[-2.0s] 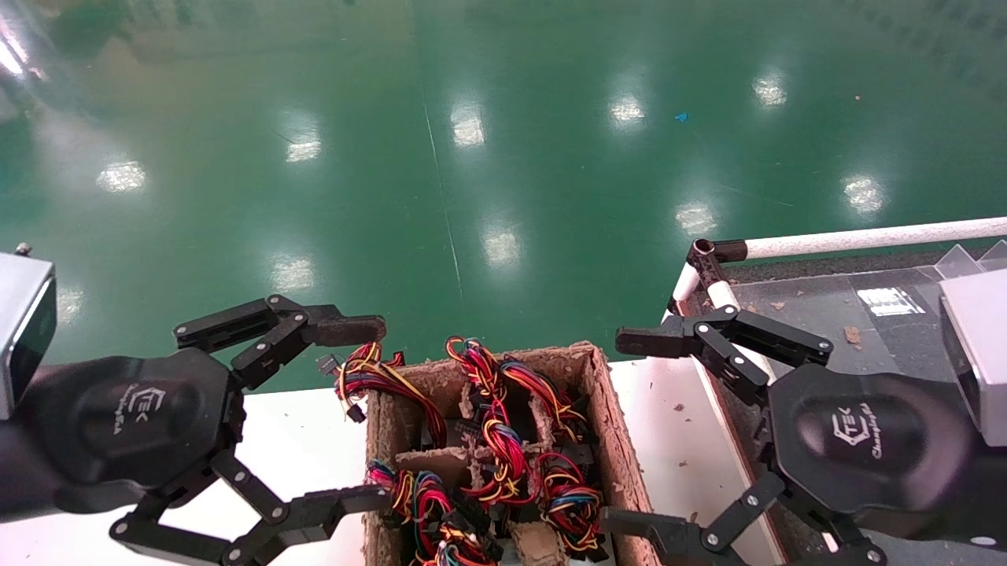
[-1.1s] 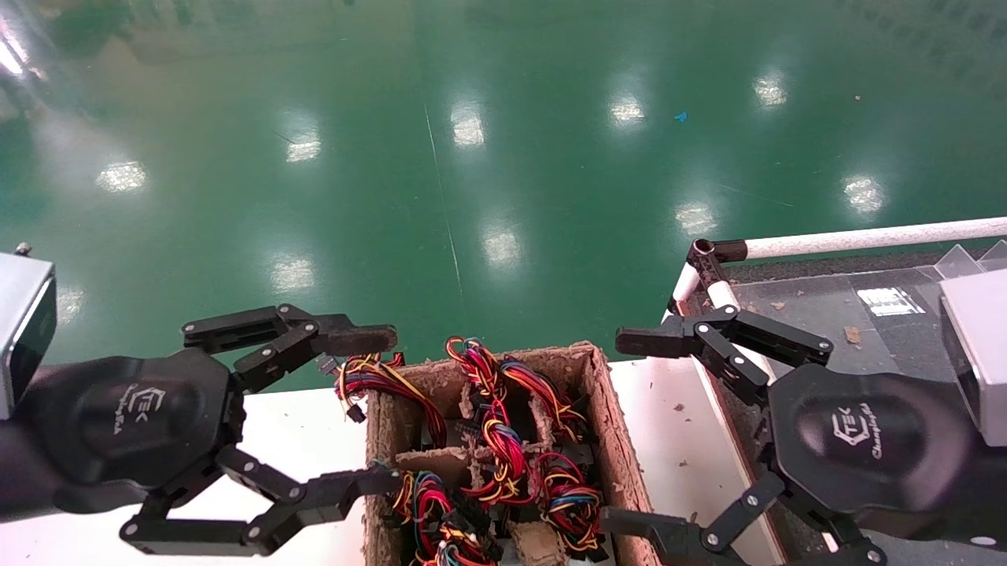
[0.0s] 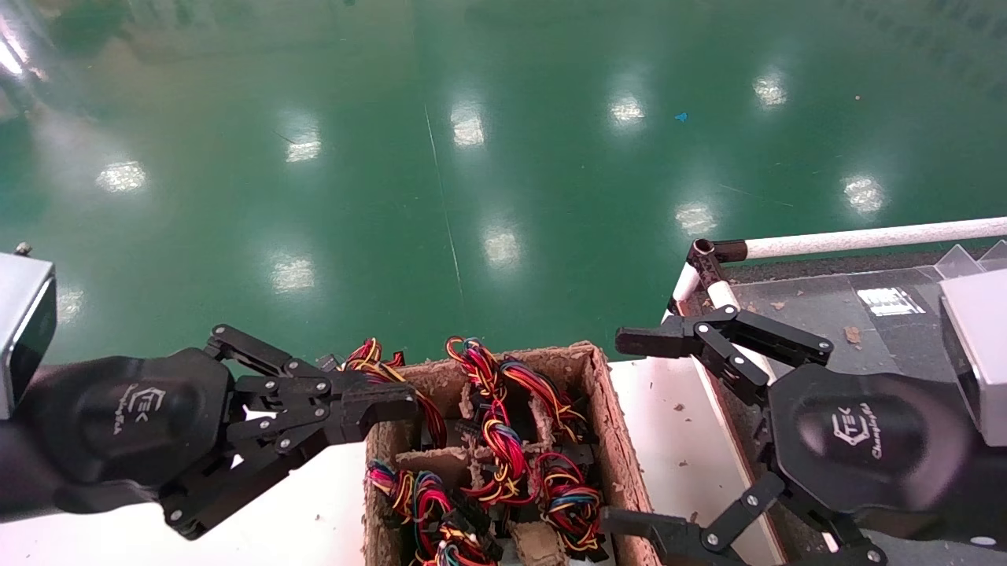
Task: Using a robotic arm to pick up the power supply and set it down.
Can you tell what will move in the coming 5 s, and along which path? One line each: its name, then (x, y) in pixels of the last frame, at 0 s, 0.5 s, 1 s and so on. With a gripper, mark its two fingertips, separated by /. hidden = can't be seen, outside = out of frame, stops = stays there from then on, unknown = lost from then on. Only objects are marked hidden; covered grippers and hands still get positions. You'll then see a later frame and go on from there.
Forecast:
grey power supply with colorful cables: (576, 527) (576, 527) (576, 527) (576, 527) (576, 527) (576, 527) (576, 523) (585, 482) (620, 359) (680, 211) (829, 179)
robot's left gripper: (416, 415)/(415, 389) (416, 408)/(416, 395) (414, 429)/(413, 377) (399, 469)/(400, 347) (384, 495)/(387, 331) stops
robot's right gripper: (607, 517)/(615, 373) (601, 514)/(612, 384) (594, 558)/(602, 454) outside/(597, 474) (572, 550)/(574, 474) (569, 535)/(569, 491) (568, 513)/(568, 499) (571, 473)/(571, 463) (607, 338)/(609, 328) (702, 159)/(706, 148) (832, 111)/(839, 102)

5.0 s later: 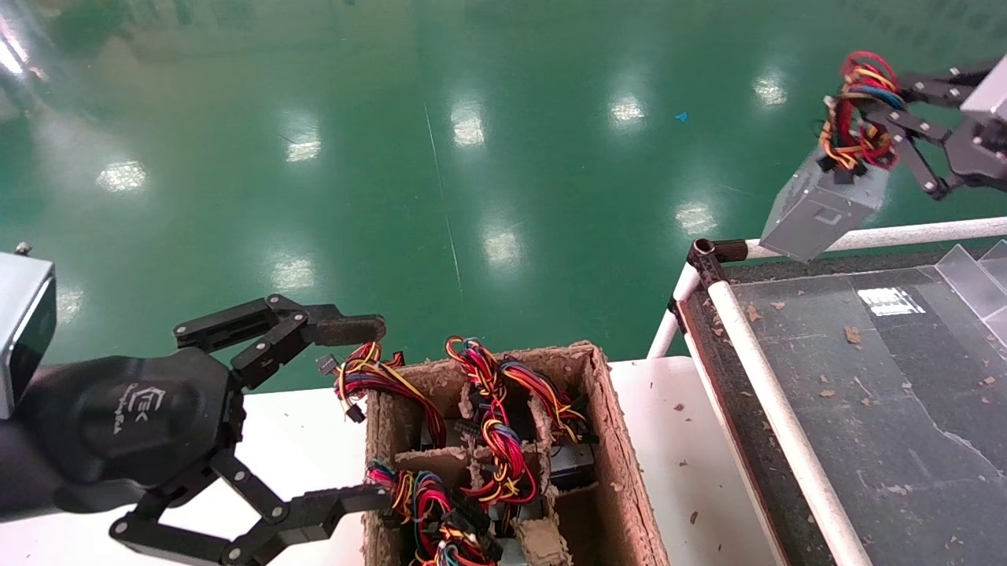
grey power supply with colorful cables: (829, 179) (824, 258) (802, 268) (777, 264) (770, 263) stops
robot's right gripper: (832, 111)/(839, 102) (854, 165)/(860, 157) (820, 197)/(825, 189) (783, 196)/(788, 189) (767, 199)/(771, 191) (765, 213)/(773, 199) (771, 221)/(794, 183) (776, 200)/(824, 139) (713, 264)/(756, 197) (656, 331)/(691, 256) (617, 412)/(641, 315)

